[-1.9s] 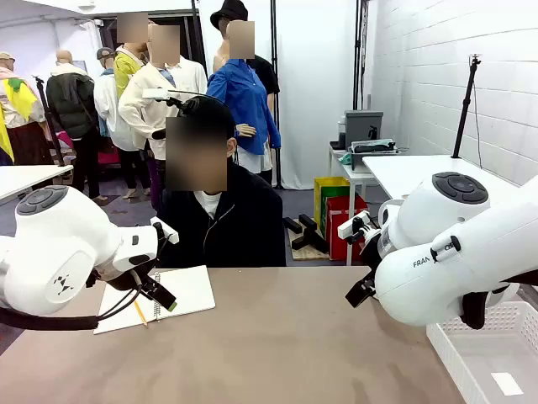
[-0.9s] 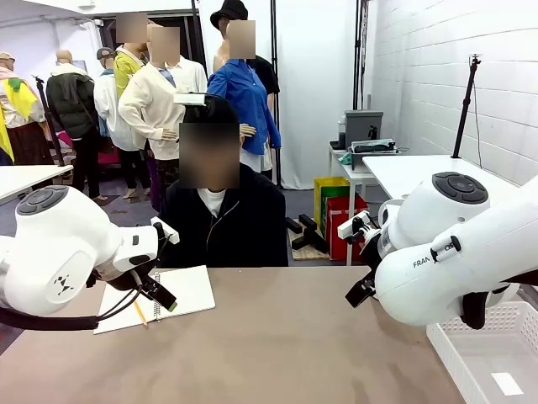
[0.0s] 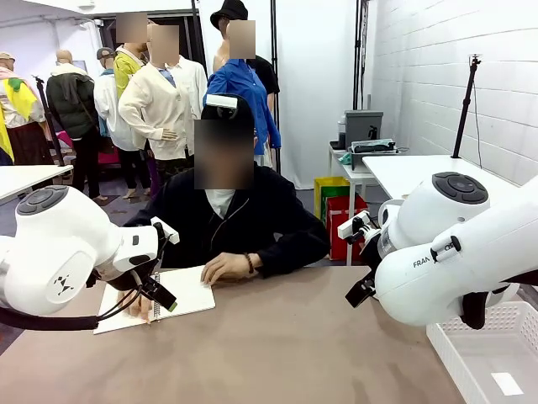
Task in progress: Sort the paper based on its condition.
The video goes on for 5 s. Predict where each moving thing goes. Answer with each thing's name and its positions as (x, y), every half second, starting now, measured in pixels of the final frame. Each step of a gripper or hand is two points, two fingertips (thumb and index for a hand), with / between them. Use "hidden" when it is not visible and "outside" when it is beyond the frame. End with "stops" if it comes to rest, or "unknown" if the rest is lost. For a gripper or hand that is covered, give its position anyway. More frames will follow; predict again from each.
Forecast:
orange pencil: (141, 308) (174, 261) (182, 270) (182, 272) (182, 272) (181, 272) stops
hand on the left: (149, 310)/(145, 321) (182, 262)/(185, 268) (190, 280)/(193, 284) (190, 280)/(193, 284) (190, 279)/(193, 284) (189, 280)/(192, 285) (188, 280)/(191, 285) (187, 280)/(190, 285) stops
robot's left gripper: (178, 310)/(153, 292) (183, 310)/(157, 294) (180, 290)/(155, 277) (166, 247)/(141, 236) (137, 207)/(112, 198) (130, 200)/(105, 191) (130, 198)/(104, 190) (122, 195)/(98, 187) (121, 195)/(97, 187) (118, 193)/(93, 184) (99, 188)/(73, 177)
robot's right gripper: (381, 285)/(352, 304) (372, 289)/(343, 307) (356, 274)/(325, 290) (352, 215)/(321, 229) (362, 175)/(330, 187) (367, 168)/(334, 180) (367, 168)/(333, 179) (363, 169)/(329, 178) (362, 170)/(329, 178) (362, 172)/(329, 180) (370, 161)/(336, 167)

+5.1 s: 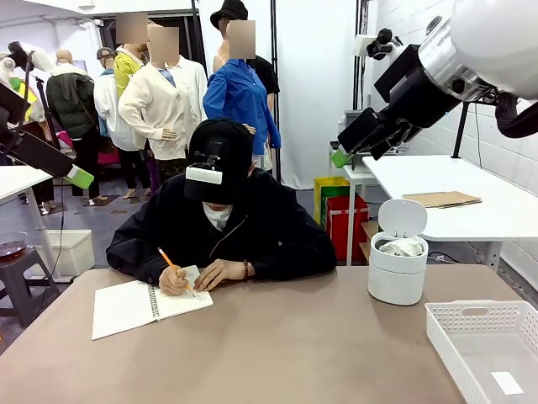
white spiral notebook: (152, 301) (152, 301) (152, 301) (152, 301) (152, 301) (163, 299) stops
orange pencil: (177, 272) (176, 272) (175, 272) (174, 272) (152, 266) (154, 287) (154, 296) (151, 301) stops
white paper sheet: (179, 292) (179, 292) (179, 292) (179, 292) (179, 292) (191, 297) (194, 298) (194, 298) (189, 291) (189, 292) (187, 281)
hand on the left: (184, 281)/(186, 287) (184, 281)/(185, 287) (183, 282)/(184, 288) (182, 282)/(183, 288) (159, 281)/(157, 289) (155, 299)/(145, 308) (156, 307)/(146, 316) (157, 311)/(150, 322) stops
hand on the right: (207, 275)/(194, 287) (207, 275)/(194, 287) (207, 275)/(194, 287) (207, 275)/(194, 287) (201, 272)/(189, 282) (212, 270)/(206, 291) (198, 282)/(192, 302) (177, 296)/(169, 312) (182, 278)/(177, 289) (196, 280)/(196, 290) (198, 269)/(195, 280)
robot's left gripper: (95, 186)/(68, 174) (81, 184)/(48, 172) (62, 173)/(24, 162) stops
robot's right gripper: (371, 158)/(336, 164) (375, 156)/(339, 163) (382, 153)/(345, 160) (382, 149)/(345, 156) stops

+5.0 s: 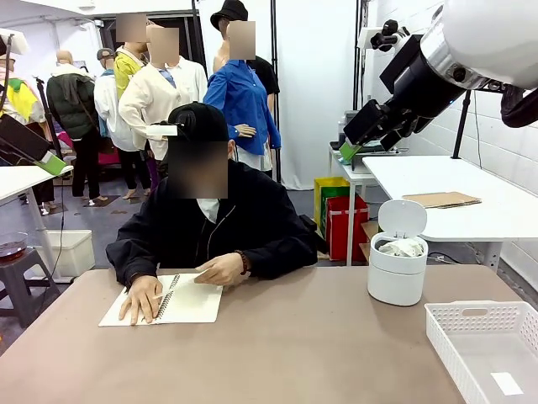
white paper sheet: (187, 281) (182, 260) (203, 284) (196, 268) (190, 253) (184, 238) (234, 241) (282, 291) (308, 313) (313, 314) (314, 314)
hand on the left: (158, 310)/(150, 322) (158, 310)/(150, 322) (157, 295)/(147, 319) (166, 275)/(163, 296) (176, 254)/(179, 274) (185, 233)/(195, 251) (189, 225)/(221, 244) (180, 233)/(206, 243) (168, 234)/(190, 241) (159, 262)/(166, 272) (154, 301)/(142, 314)
hand on the right: (198, 269)/(195, 280) (201, 259)/(198, 264) (230, 276)/(209, 291) (214, 258)/(199, 273) (197, 240)/(188, 254) (180, 221)/(177, 236) (214, 231)/(227, 247) (271, 290)/(273, 306) (248, 289)/(253, 301) (220, 273)/(222, 284) (222, 266)/(215, 279)

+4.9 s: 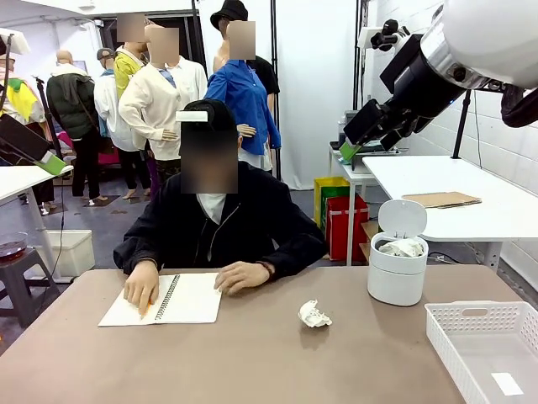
white spiral notebook: (166, 299) (166, 299) (166, 299) (166, 299) (166, 299) (166, 299) (166, 299) (163, 300) (148, 304) stops
orange pencil: (150, 301) (146, 301) (144, 300) (144, 299) (144, 295) (143, 278) (155, 261) (165, 268) (169, 279) (177, 279) (181, 280)
white paper sheet: (194, 298) (194, 298) (194, 298) (194, 298) (194, 298) (194, 298) (194, 298) (191, 297) (177, 297) stops
hand on the left: (154, 301)/(142, 314) (152, 298)/(142, 314) (151, 297)/(143, 313) (149, 297)/(144, 310) (148, 293)/(146, 306) (143, 279)/(150, 285) (157, 262)/(167, 268) (172, 272)/(179, 280) (176, 287)/(182, 296) (183, 286)/(190, 294) (187, 286)/(192, 293)
hand on the right: (221, 274)/(215, 288) (224, 230)/(216, 242) (281, 127)/(291, 123) (226, 93)/(220, 86) (246, 107)/(242, 99) (238, 112)/(235, 104) (245, 124)/(241, 114) (228, 220)/(219, 225) (198, 278)/(186, 291) (201, 280)/(190, 295) (202, 280)/(192, 295)
robot's right gripper: (383, 148)/(345, 155) (383, 149)/(345, 155) (377, 184)/(342, 189) (362, 232)/(329, 236) (350, 258)/(322, 265) (338, 272)/(312, 283) (336, 272)/(310, 283) (334, 279)/(308, 291) (327, 297)/(304, 311) (321, 312)/(297, 323) (319, 317)/(294, 327)

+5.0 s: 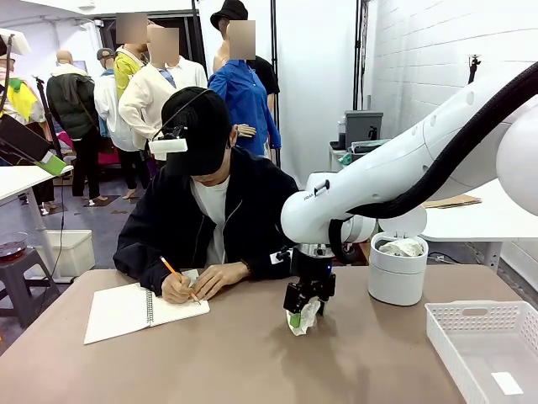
orange pencil: (181, 280) (180, 280) (179, 280) (177, 281) (177, 281) (174, 281) (174, 281) (173, 280) (171, 281) stops
white paper sheet: (303, 317) (305, 319) (305, 316) (305, 316) (311, 284) (366, 236) (384, 231) (402, 227) (398, 228) (389, 239) (389, 244)
hand on the left: (187, 286)/(192, 293) (186, 286)/(191, 293) (185, 286)/(190, 293) (183, 286)/(188, 293) (182, 286)/(187, 293) (180, 286)/(185, 294) (179, 286)/(184, 294) (178, 286)/(183, 294) (176, 286)/(181, 294) stops
robot's right gripper: (319, 317)/(294, 327) (318, 317)/(293, 327) (314, 321)/(296, 328) (313, 321)/(296, 328) (320, 290)/(305, 294) (373, 241)/(356, 248) (414, 230)/(396, 236) (413, 229)/(395, 235) (406, 229)/(389, 233) (394, 243)/(377, 245) (400, 252)/(383, 254)

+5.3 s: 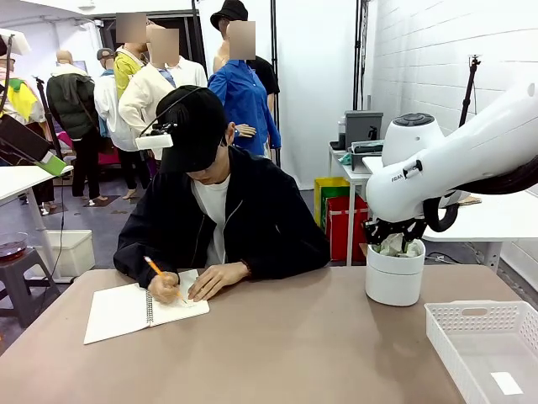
white spiral notebook: (148, 304) (149, 303) (165, 300) (174, 299) stops
orange pencil: (166, 280) (138, 293) (145, 295) (149, 298) stops
white paper sheet: (177, 297) (177, 297) (192, 299) (200, 300) (199, 297) (196, 295) (192, 291) (192, 283) (201, 287) (211, 271) (205, 262)
hand on the left: (171, 284)/(177, 294) (141, 304)/(119, 325) (152, 302)/(132, 320) (163, 300)/(144, 317) (165, 303)/(150, 319) (164, 305)/(150, 319) (168, 299)/(150, 319) stops
hand on the right: (200, 280)/(188, 296) (197, 275)/(191, 300) (183, 296)/(182, 318) (179, 303)/(178, 321) (185, 288)/(179, 301) (193, 284)/(189, 293) (204, 289)/(208, 294) (205, 280)/(213, 286) (216, 269)/(220, 282) (234, 260)/(228, 274) (230, 268)/(204, 273)
robot's right gripper: (401, 251)/(378, 253) (411, 243)/(375, 246) (415, 237)/(378, 239) (425, 241)/(387, 241) (426, 255)/(389, 256) (417, 247)/(379, 248) (414, 247)/(375, 248) (415, 248)/(376, 249) (414, 248)/(376, 249) (392, 230)/(355, 240) (361, 196)/(332, 205)

